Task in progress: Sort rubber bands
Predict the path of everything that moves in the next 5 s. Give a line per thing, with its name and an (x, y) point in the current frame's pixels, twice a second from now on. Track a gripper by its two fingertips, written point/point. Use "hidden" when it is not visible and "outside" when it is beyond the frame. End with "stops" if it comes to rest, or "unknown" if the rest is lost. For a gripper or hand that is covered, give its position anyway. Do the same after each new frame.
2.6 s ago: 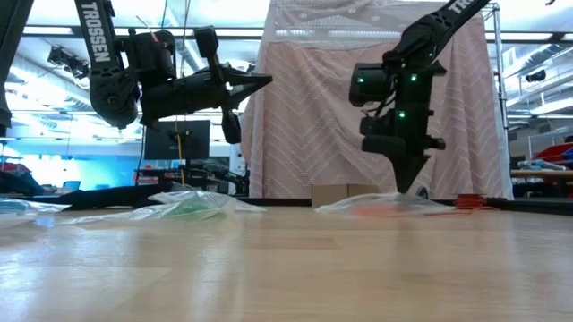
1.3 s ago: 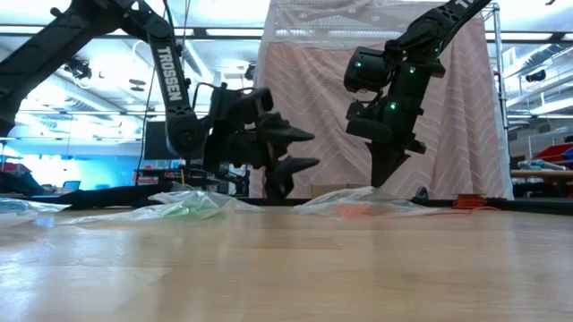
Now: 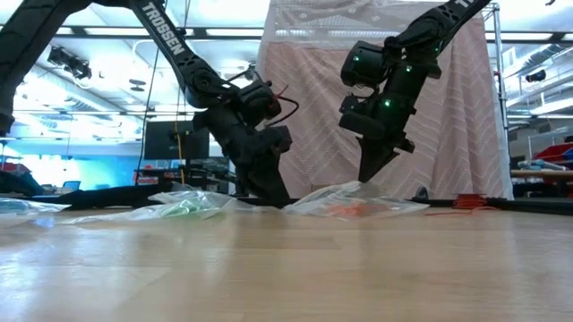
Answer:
clear plastic bag with orange rubber bands: (354, 202) (350, 200) (343, 195) (307, 167) (298, 157) (301, 153) (302, 154) (302, 155) (302, 132) (302, 104) (303, 75)
robot's left gripper: (283, 210)/(287, 204) (300, 218)/(303, 211) (292, 199)/(292, 199) (258, 153)/(258, 153) (256, 132)/(256, 132) (260, 131)/(260, 131) (265, 130)/(265, 129) (267, 129)/(266, 129) (273, 109)/(270, 105) (268, 58)/(267, 52) (241, 52)/(238, 46)
robot's right gripper: (361, 181)/(361, 181) (354, 178)/(354, 178) (356, 173)/(356, 173) (335, 84)/(335, 88) (326, 89)/(325, 98) (314, 103)/(314, 110) (307, 102)/(308, 107) (308, 106)/(308, 106) (308, 105)/(308, 105) (306, 83)/(306, 83) (319, 42)/(319, 42)

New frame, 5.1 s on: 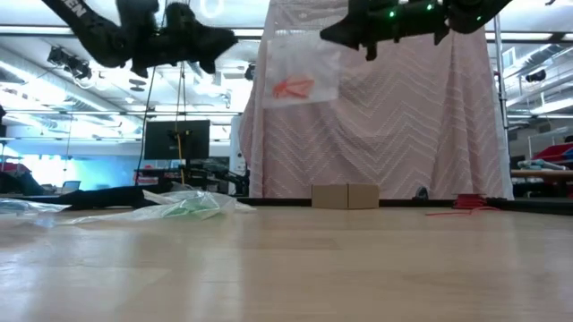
clear plastic bag with orange rubber bands: (303, 70) (293, 59) (292, 56) (292, 53) (294, 57) (293, 58) (292, 58) (291, 62) (289, 84) (293, 103) (299, 104)
robot's left gripper: (238, 41)/(234, 34) (243, 43)/(237, 36) (248, 34)/(242, 26) (251, 28)/(244, 20) (249, 27)/(242, 18) (250, 27)/(243, 19) (251, 28)/(246, 21) (251, 31)/(251, 31) (255, 47)/(255, 47) (263, 67)/(263, 67) (269, 64)/(269, 64)
robot's right gripper: (320, 35)/(320, 35) (313, 19)/(313, 19) (310, 14)/(310, 14) (310, 13)/(310, 13) (311, 20)/(311, 20) (311, 19)/(311, 19) (311, 17)/(311, 17) (310, 16)/(310, 16) (311, 33)/(316, 36) (293, 44)/(302, 50) (272, 47)/(279, 52)

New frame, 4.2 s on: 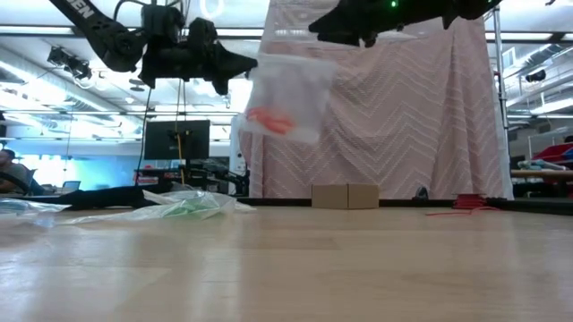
clear plastic bag with orange rubber bands: (288, 97) (295, 106) (302, 103) (304, 102) (299, 107) (292, 114) (296, 118) (296, 120) (292, 119) (291, 119) (288, 125)
robot's left gripper: (257, 61)/(257, 61) (266, 67)/(266, 67) (269, 63)/(269, 63) (272, 60)/(272, 60) (273, 57)/(273, 57) (272, 60)/(272, 60) (268, 59)/(268, 59) (268, 74)/(265, 71) (273, 71)/(271, 67) (271, 63)/(270, 62) (274, 71)/(274, 71)
robot's right gripper: (310, 30)/(318, 37) (282, 41)/(290, 45) (271, 49)/(278, 54) (273, 51)/(278, 55) (276, 53)/(276, 54) (279, 61)/(279, 61) (282, 72)/(282, 72) (280, 70)/(280, 70) (277, 65)/(277, 65) (275, 62)/(275, 62) (281, 75)/(281, 75)

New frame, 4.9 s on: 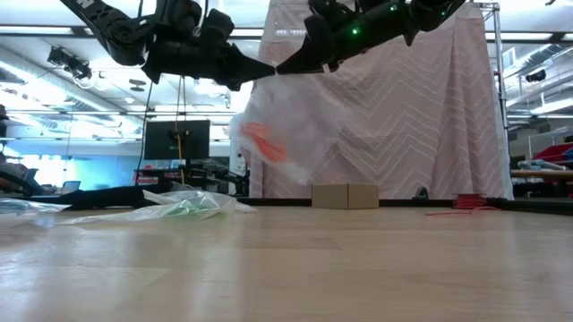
clear plastic bag with orange rubber bands: (290, 124) (280, 126) (270, 128) (262, 129) (262, 128) (265, 125) (262, 123) (269, 133) (286, 147) (287, 143) (281, 139)
robot's left gripper: (274, 69)/(274, 69) (273, 73)/(273, 73) (273, 74)/(273, 74) (273, 73)/(273, 73) (274, 68)/(274, 68) (275, 63)/(275, 63) (275, 63)/(275, 63) (275, 60)/(275, 60) (271, 89)/(270, 87) (279, 79)/(279, 78) (280, 83)/(280, 81)
robot's right gripper: (279, 71)/(279, 71) (289, 93)/(289, 93) (287, 83)/(288, 83) (279, 71)/(285, 72) (277, 68)/(281, 69) (277, 71)/(281, 72) (278, 71)/(278, 71) (290, 96)/(290, 96) (293, 98)/(293, 98) (289, 90)/(289, 90) (286, 86)/(286, 86)

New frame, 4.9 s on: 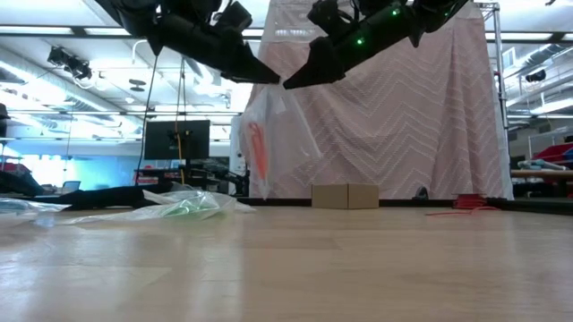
clear plastic bag with orange rubber bands: (279, 139) (289, 140) (285, 139) (276, 130) (268, 132) (268, 132) (268, 132) (269, 124) (268, 123) (297, 103) (291, 96)
robot's left gripper: (279, 81)/(279, 79) (286, 87)/(286, 85) (286, 87)/(286, 87) (291, 68)/(291, 68) (282, 81)/(282, 81) (281, 84)/(281, 84) (283, 79)/(283, 79) (285, 74)/(285, 74) (282, 71)/(282, 71) (292, 45)/(292, 45) (269, 35)/(269, 35)
robot's right gripper: (286, 86)/(286, 86) (286, 86)/(286, 86) (288, 90)/(288, 90) (297, 108)/(297, 108) (290, 95)/(292, 95) (284, 86)/(286, 84) (285, 85)/(285, 85) (291, 97)/(291, 97) (293, 99)/(293, 98) (294, 83)/(295, 80) (288, 47)/(289, 47)

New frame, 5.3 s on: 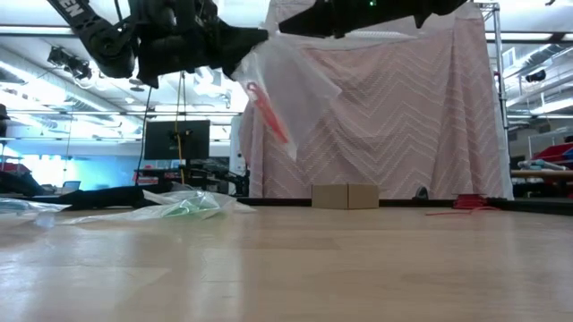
clear plastic bag with orange rubber bands: (286, 91) (293, 85) (298, 82) (302, 83) (304, 85) (298, 94) (298, 99) (300, 103) (286, 106) (290, 109) (286, 116)
robot's left gripper: (267, 34)/(267, 34) (272, 33)/(272, 33) (272, 21)/(272, 21) (280, 17)/(280, 17) (281, 22)/(281, 22) (280, 25)/(278, 24) (283, 31)/(282, 29) (284, 36)/(284, 36) (284, 37)/(284, 37) (286, 42)/(286, 42) (288, 52)/(288, 52)
robot's right gripper: (280, 28)/(281, 29) (278, 18)/(278, 20) (278, 21)/(279, 22) (278, 20)/(278, 22) (279, 23)/(279, 24) (281, 33)/(281, 33) (281, 35)/(281, 35) (285, 46)/(285, 46) (292, 64)/(292, 64) (296, 68)/(297, 68) (285, 66)/(286, 65)

